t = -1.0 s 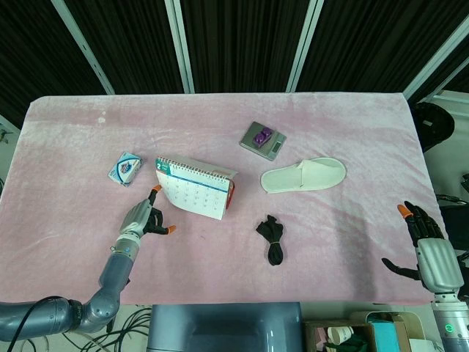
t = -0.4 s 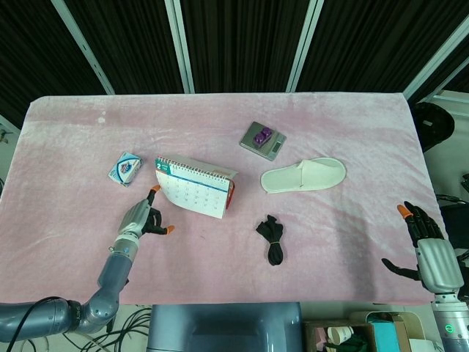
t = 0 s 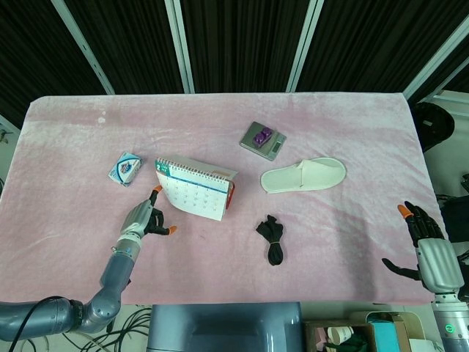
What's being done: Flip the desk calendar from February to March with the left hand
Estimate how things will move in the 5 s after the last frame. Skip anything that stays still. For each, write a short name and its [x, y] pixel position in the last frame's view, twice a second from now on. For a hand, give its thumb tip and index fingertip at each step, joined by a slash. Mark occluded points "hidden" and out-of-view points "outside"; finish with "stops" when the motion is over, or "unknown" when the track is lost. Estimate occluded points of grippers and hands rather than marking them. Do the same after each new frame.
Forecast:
spiral desk calendar: [196, 187] [195, 187] [195, 188] [196, 189] [196, 182] [196, 182] [197, 167] [199, 170] [196, 183] stops
left robot hand: [176, 227]/[160, 187] [175, 229]/[160, 188] [176, 233]/[161, 192] [183, 233]/[167, 192] [192, 226]/[192, 183] [197, 211]/[208, 167] [188, 194]/[205, 145] [177, 193]/[190, 145] [173, 194]/[185, 145] [176, 187]/[186, 135] [147, 204]/[155, 152]

